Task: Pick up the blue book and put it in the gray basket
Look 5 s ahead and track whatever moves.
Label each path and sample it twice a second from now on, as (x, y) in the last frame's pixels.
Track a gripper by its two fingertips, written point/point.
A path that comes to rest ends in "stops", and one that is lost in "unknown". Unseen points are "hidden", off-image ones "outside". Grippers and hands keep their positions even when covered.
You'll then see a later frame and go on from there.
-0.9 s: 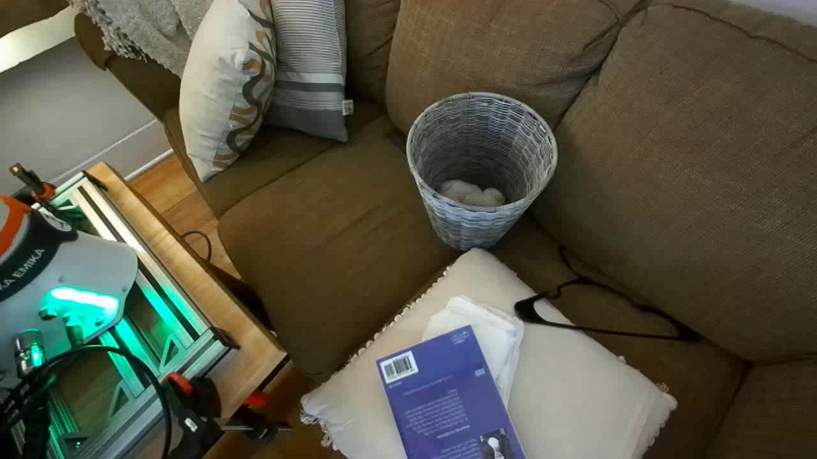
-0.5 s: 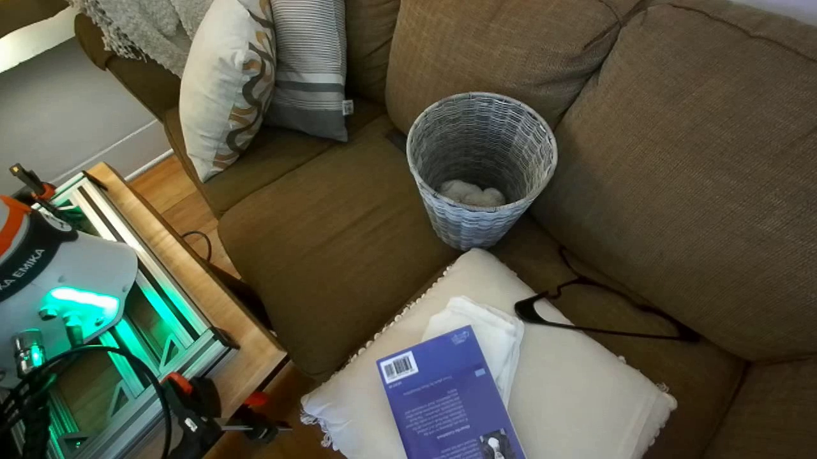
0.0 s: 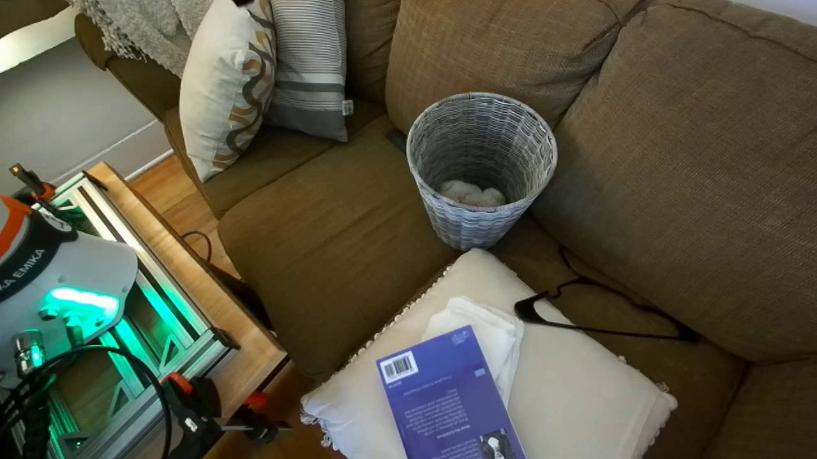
blue book: (451, 418) (451, 418) (451, 418) (451, 418) (451, 418) (451, 418) (451, 418) (451, 418) (451, 421) (449, 427) (452, 367)
gripper: (249, 2)/outside (276, 215)/(281, 167) (308, 261)/(315, 212) (345, 293)/(367, 245) (352, 332)/(375, 305) (366, 352)/(382, 327) (389, 345)/(397, 315) (384, 374)/(395, 343) (389, 381)/(398, 364) (396, 380)/(398, 378) (366, 336)/(370, 337)

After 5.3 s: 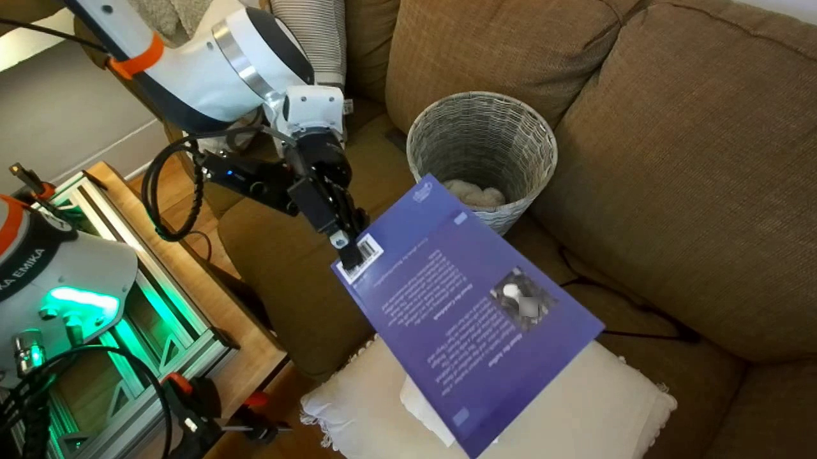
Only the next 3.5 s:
blue book: (458, 303) (506, 178) (499, 115) (478, 70) (466, 68) (456, 92) (457, 135) (463, 187)
gripper: (359, 262)/(363, 264) (379, 173)/(384, 174) (412, 98)/(414, 99) (388, 89)/(388, 89) (406, 86)/(404, 83) (400, 104)/(397, 100) (397, 151)/(395, 144) (430, 141)/(422, 109)

